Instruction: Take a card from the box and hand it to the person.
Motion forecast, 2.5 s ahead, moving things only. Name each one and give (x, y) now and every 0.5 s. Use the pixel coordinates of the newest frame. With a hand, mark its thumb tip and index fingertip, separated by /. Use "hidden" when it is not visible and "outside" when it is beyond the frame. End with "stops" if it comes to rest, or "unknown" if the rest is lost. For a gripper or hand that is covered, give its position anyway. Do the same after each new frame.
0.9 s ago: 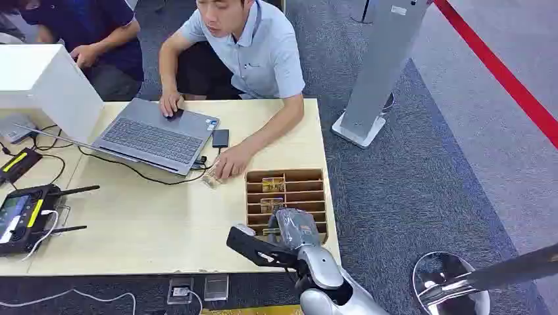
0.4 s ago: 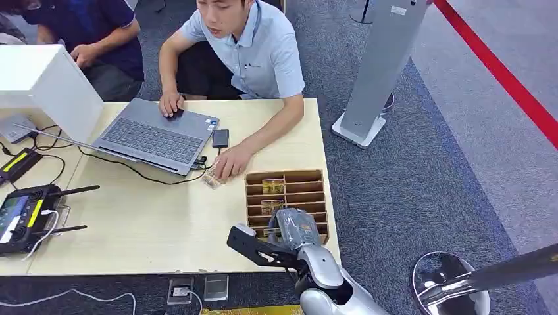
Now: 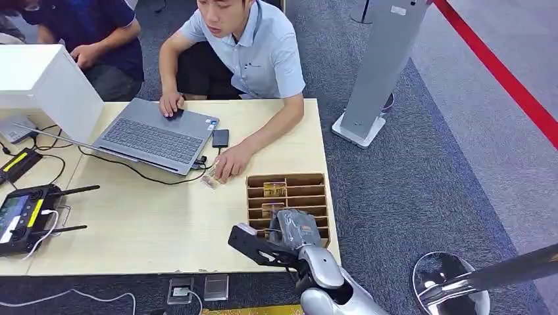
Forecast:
gold card in clear case: (275, 236) (275, 226) (276, 175) hidden hidden hidden
robot hand: (275, 237)/(274, 228) (274, 227)/(273, 218) (274, 174)/(276, 164) (269, 149)/(267, 136) (264, 123)/(259, 107) (261, 103)/(253, 84)
right hand of person in light shirt: (214, 164)/(214, 177) (219, 166)/(221, 181) (233, 156)/(240, 159) (227, 158)/(231, 165) (222, 161)/(222, 170) (217, 163)/(215, 175)

